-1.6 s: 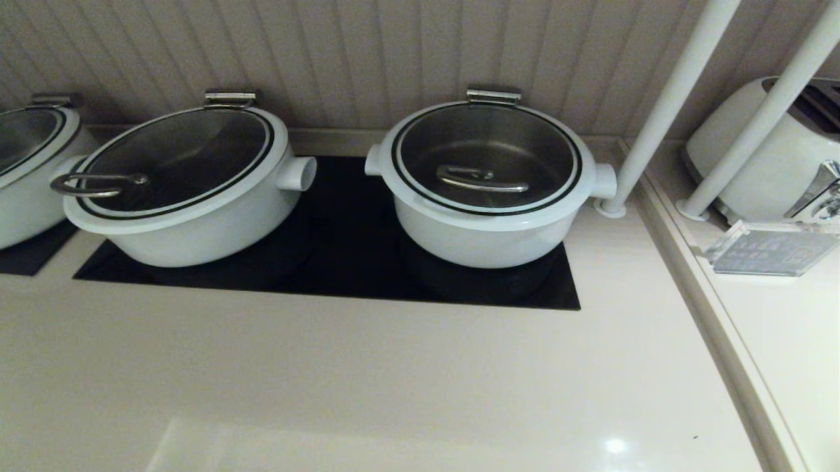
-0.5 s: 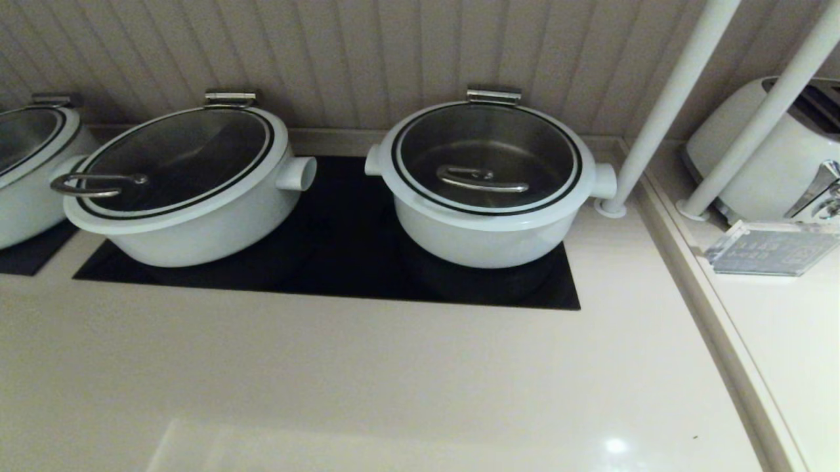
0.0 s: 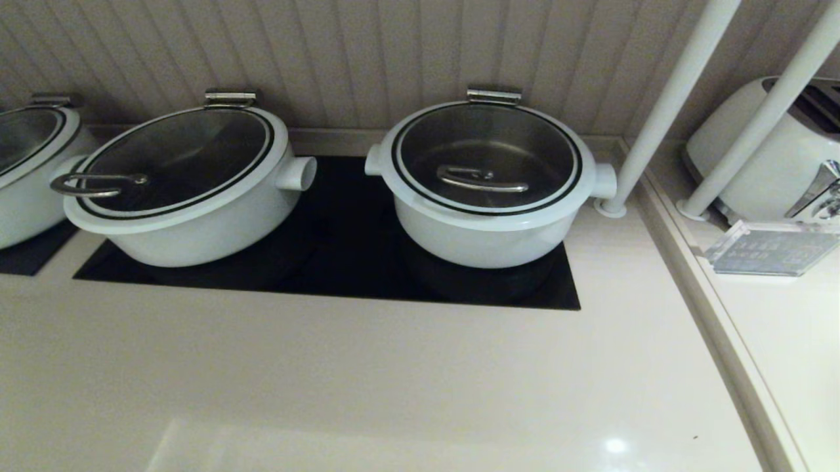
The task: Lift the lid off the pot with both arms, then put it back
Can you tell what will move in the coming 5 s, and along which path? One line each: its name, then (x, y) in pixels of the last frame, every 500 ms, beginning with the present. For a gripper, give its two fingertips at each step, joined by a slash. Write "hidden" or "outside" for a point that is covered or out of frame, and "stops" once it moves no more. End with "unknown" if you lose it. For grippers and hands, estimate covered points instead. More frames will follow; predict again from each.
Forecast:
robot's right gripper: outside outside outside (833, 282)/(832, 279) (685, 231)/(684, 229) (558, 225)/(559, 223) (511, 238)/(512, 236) (487, 220)/(488, 219) (491, 216)/(493, 215) (489, 189)/(490, 188) (485, 180)/(487, 179)

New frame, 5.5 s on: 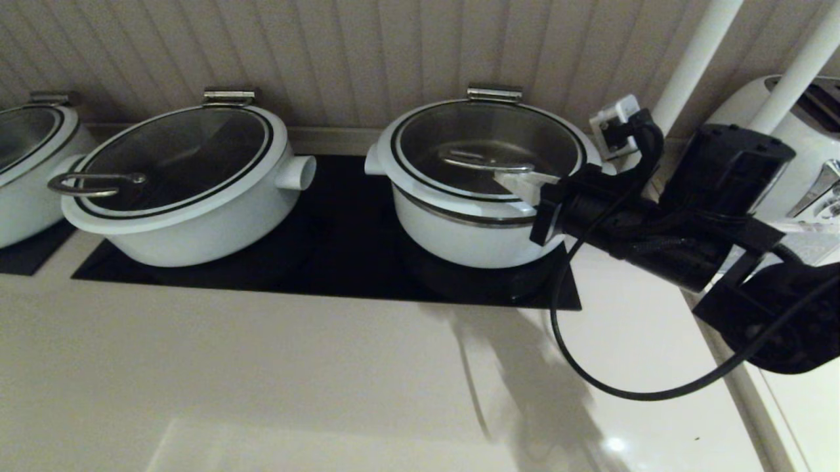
white-rimmed glass pot lid: (488, 156) (489, 151) (490, 147) (490, 144) (490, 143) stops
robot's left gripper: outside outside (56, 322)/(60, 324) (186, 233)/(188, 235) (300, 228)/(302, 230) (370, 239)/(372, 241) (407, 234)/(409, 235) (430, 200)/(432, 201) (434, 181)/(437, 181) (430, 167)/(432, 168) (432, 168)/(434, 169)
robot's right gripper: (490, 172)/(491, 171) (493, 156)/(495, 155) (493, 146)/(496, 145) (493, 138)/(495, 137) (492, 130)/(494, 130) (490, 128)/(492, 128) (491, 122)/(493, 121) stops

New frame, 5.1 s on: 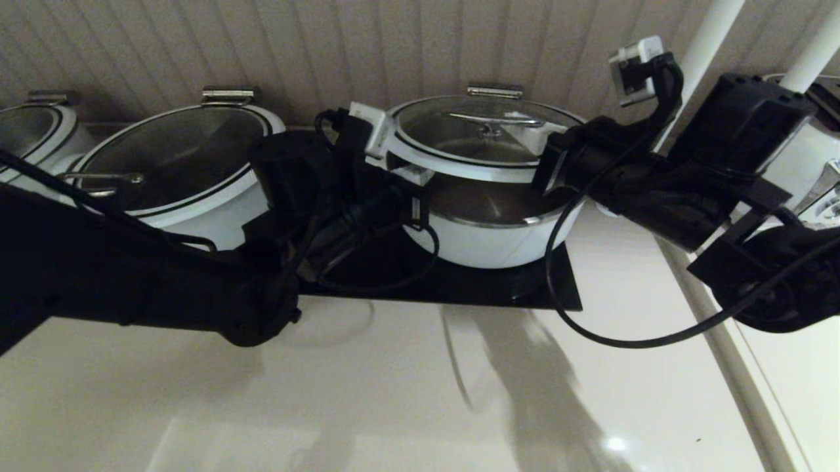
robot's right gripper: (496, 118)/(498, 118) (505, 132)/(507, 131) (519, 138)/(521, 137) (553, 161)/(555, 160) (618, 173)/(621, 172) (641, 190)/(643, 189) (621, 224)/(622, 223) (596, 233)/(598, 232) (585, 213)/(587, 212) (571, 199)/(573, 198) (558, 198)/(560, 198)

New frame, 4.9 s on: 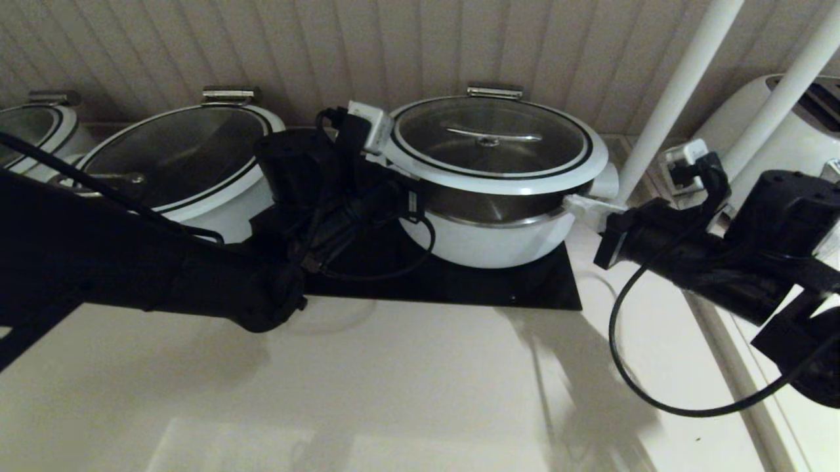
robot's left gripper: (428, 158)/(430, 159) (428, 160)/(430, 160) (428, 161)/(430, 161) (428, 162)/(430, 163) (423, 178)/(425, 179) (408, 173)/(410, 173) (355, 217)/(358, 218) (285, 297)/(287, 298) (231, 344)/(233, 345) (195, 366)/(197, 366) (178, 391)/(181, 391)
robot's right gripper: (559, 201)/(561, 200) (549, 189)/(550, 188) (545, 179)/(546, 179) (544, 170)/(546, 169) (544, 167)/(546, 167) (544, 166)/(546, 165) (545, 163)/(547, 162) stops

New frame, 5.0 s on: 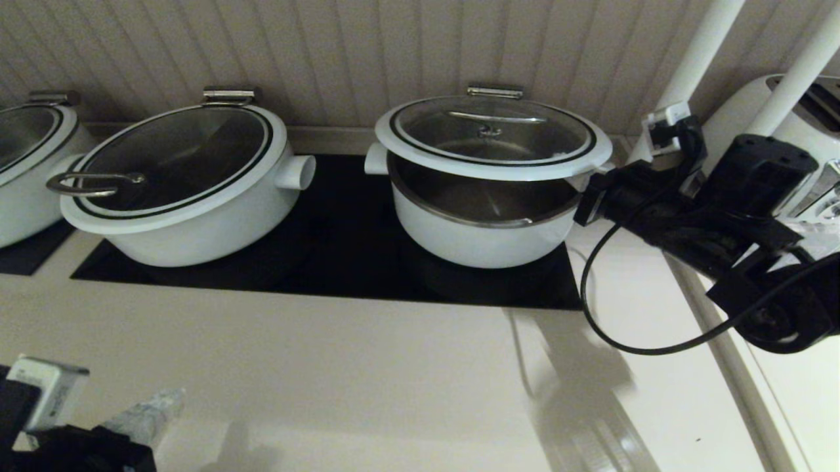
white-rimmed glass pot lid: (493, 136) (494, 133) (495, 130) (495, 128) (495, 128) (495, 126) (496, 123) (496, 115) (497, 111) (498, 107) (499, 101)
robot's left gripper: (178, 391)/(181, 391) outside outside outside outside outside outside outside outside outside outside
robot's right gripper: (548, 158)/(550, 158) (552, 154)/(554, 153) (554, 151)/(556, 150) (556, 152)/(558, 151) (558, 152)/(560, 152) (561, 150)/(563, 149) (563, 146)/(565, 145) (566, 137)/(568, 136) (569, 131)/(571, 130) (571, 127)/(573, 126) (576, 119)/(578, 118)

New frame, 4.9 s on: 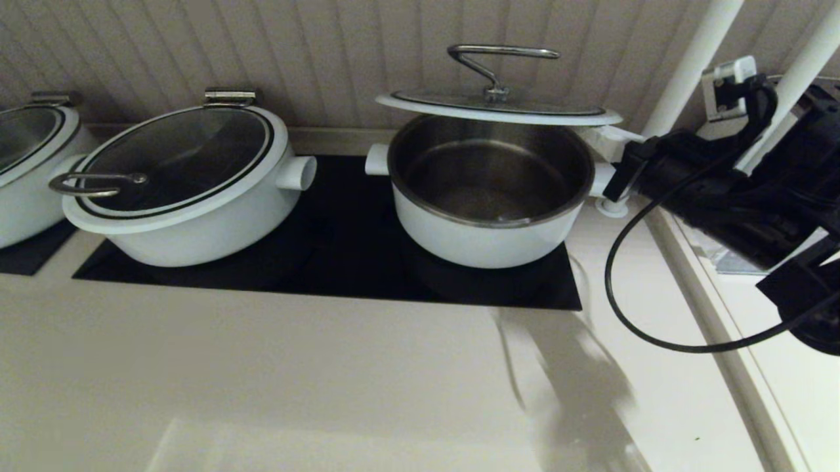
white-rimmed glass pot lid: (499, 104) (501, 94) (500, 94) (501, 81) (503, 67) (506, 52) (509, 47) stops
robot's right gripper: (574, 123)/(576, 122) (590, 111)/(592, 110) (600, 114)/(602, 114) (599, 93)/(601, 93) (602, 73)/(604, 73) (612, 48)/(614, 48) (624, 47)/(627, 46) (630, 51)/(632, 51) (635, 37)/(637, 37) stops

